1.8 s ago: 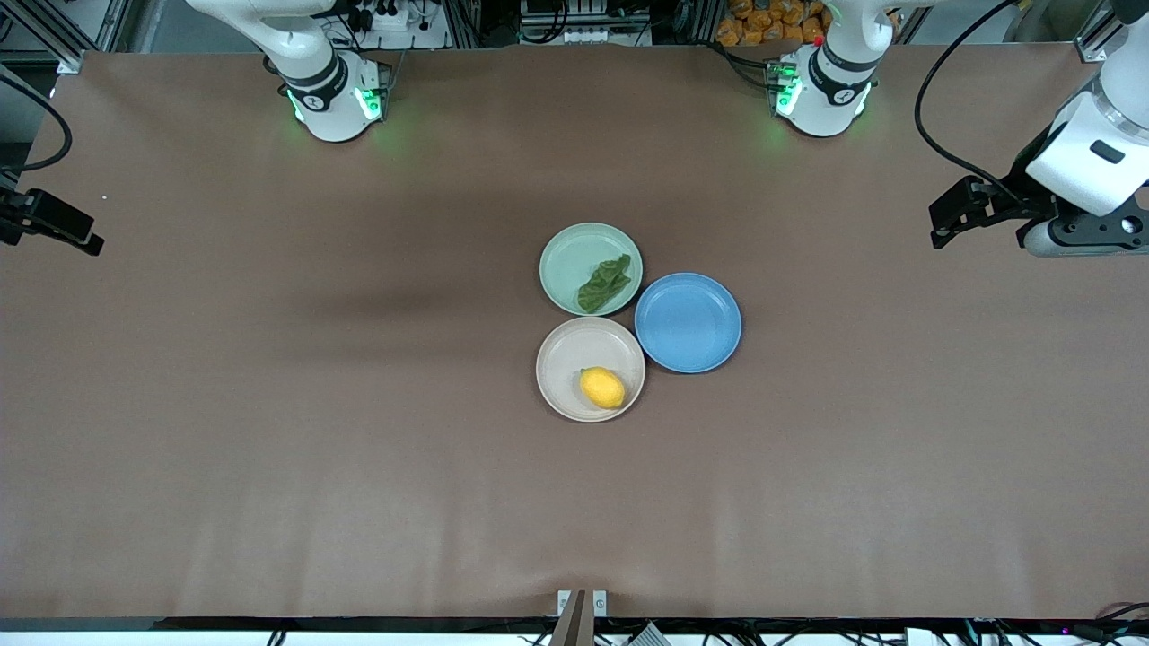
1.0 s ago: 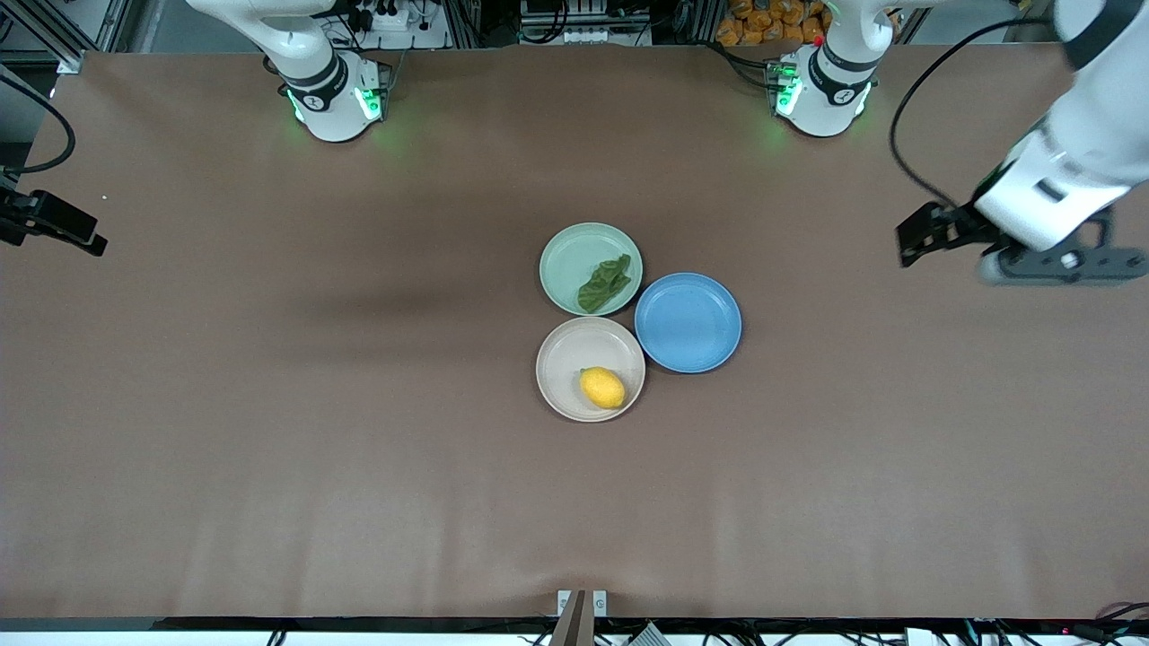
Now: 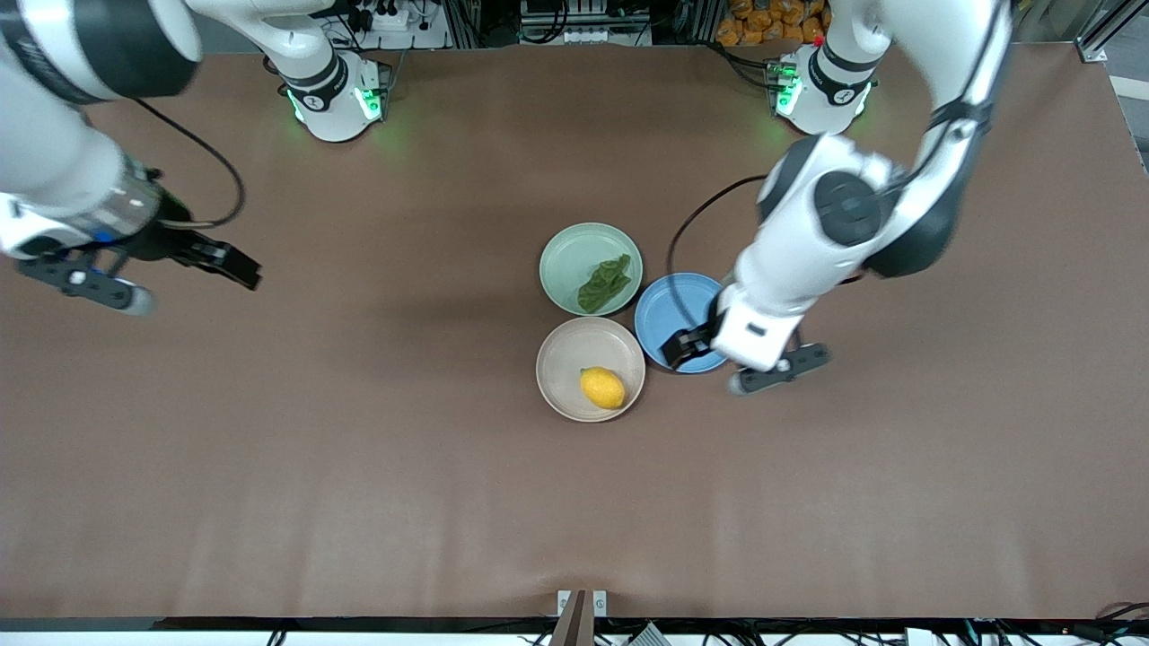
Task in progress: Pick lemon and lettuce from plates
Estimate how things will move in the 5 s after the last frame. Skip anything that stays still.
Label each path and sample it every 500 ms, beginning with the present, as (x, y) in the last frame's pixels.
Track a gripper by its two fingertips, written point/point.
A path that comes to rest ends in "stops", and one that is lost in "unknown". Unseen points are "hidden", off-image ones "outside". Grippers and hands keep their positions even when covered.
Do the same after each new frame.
yellow lemon: (603, 388) (603, 388) (603, 388) (603, 388) (603, 388) (605, 391) (623, 402) (682, 412) (750, 421) (819, 420) (857, 415)
robot's left gripper: (673, 364)/(725, 346) (609, 388)/(649, 363) (597, 399)/(633, 372) (585, 397)/(619, 369) (587, 396)/(618, 371) (591, 397)/(614, 378) (601, 413)/(623, 392) (666, 423)/(691, 400) (728, 426)/(760, 410) (807, 427)/(841, 418) (831, 412)/(865, 405)
robot's right gripper: (194, 261)/(253, 282) (302, 274)/(354, 301) (413, 289)/(457, 320) (487, 280)/(525, 312) (521, 274)/(559, 302) (548, 260)/(587, 283) (565, 253)/(603, 276) (579, 254)/(618, 276) (582, 262)/(620, 283) (580, 272)/(617, 293) (593, 283)/(610, 292)

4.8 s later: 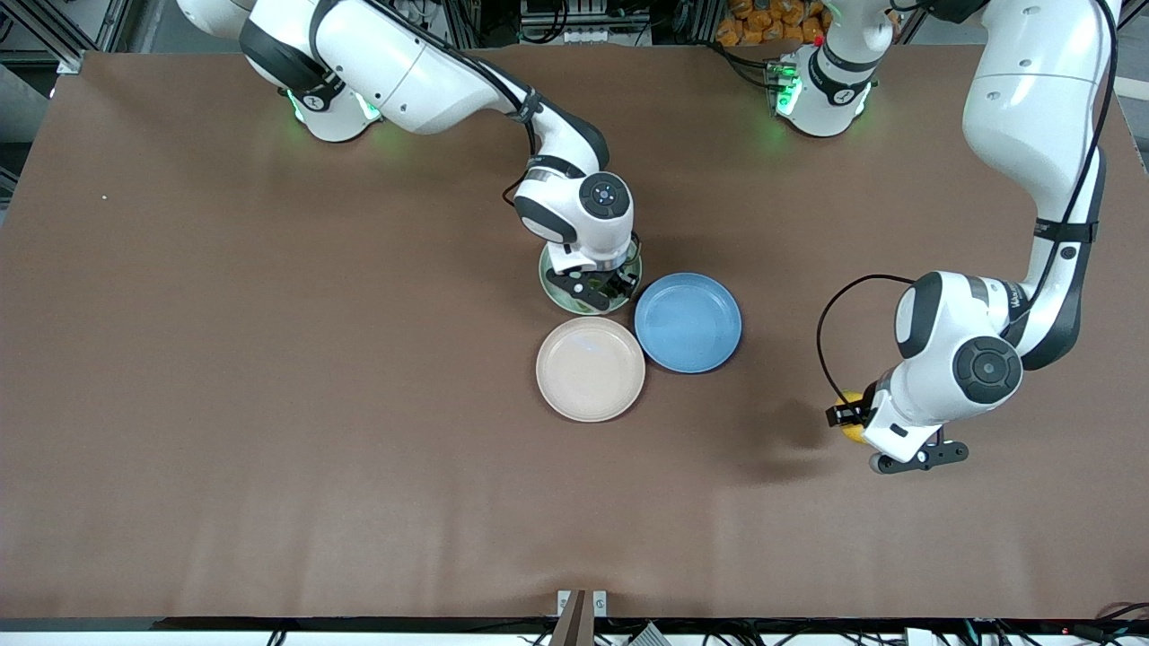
yellow lemon: (860, 418) (853, 411) (846, 404) stops
green lettuce leaf: (605, 284) (596, 284) (586, 284) (565, 287) (472, 309) (373, 315) (290, 289) (247, 295) (251, 303) (263, 325) (278, 345)
robot's left gripper: (836, 421)/(871, 414) (831, 406)/(865, 400) (824, 400)/(857, 395) (817, 402)/(862, 395) (826, 413)/(875, 405) (855, 414)/(911, 406) (882, 379)/(947, 370) (904, 354)/(972, 343) (928, 305)/(1002, 293) (932, 285)/(1007, 274) (938, 277)/(1017, 273)
robot's right gripper: (584, 276)/(615, 293) (599, 288)/(602, 290) (588, 293)/(590, 294) (562, 296)/(564, 297) (485, 320)/(487, 321) (378, 322)/(381, 323) (295, 296)/(298, 297) (254, 301)/(257, 302) (256, 311)/(259, 311) (256, 323)/(264, 326) (220, 314)/(262, 328)

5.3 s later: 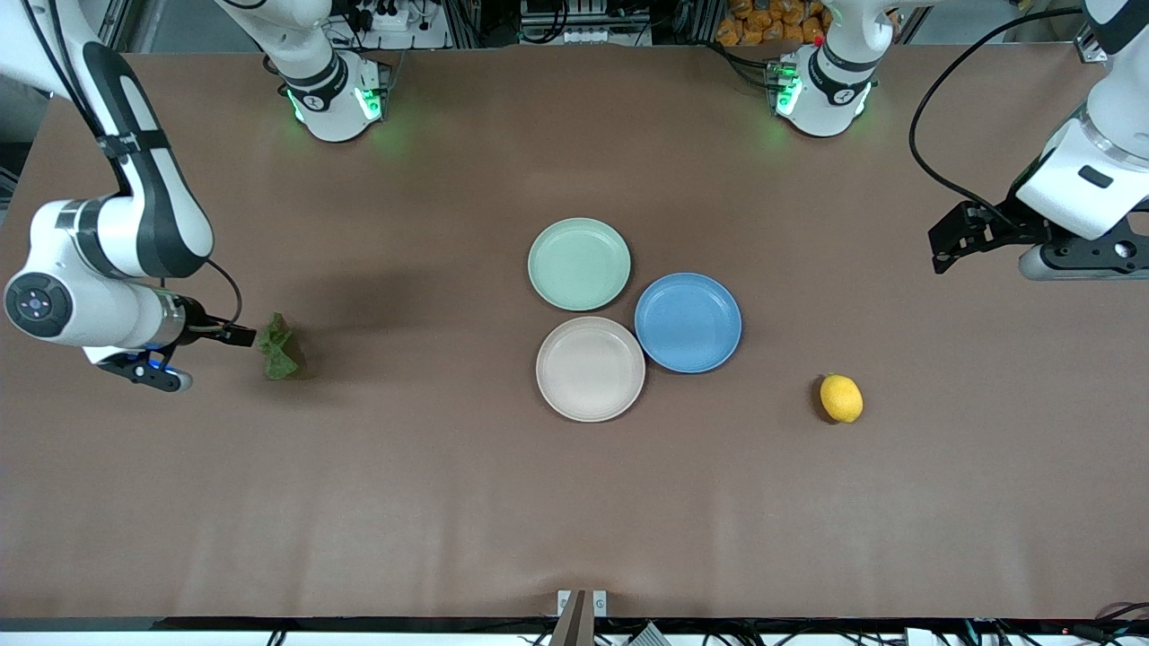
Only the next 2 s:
robot's right gripper: (201, 318)/(248, 334) (161, 313)/(216, 328) (110, 295)/(175, 305) (58, 262)/(131, 273) outside/(76, 251)

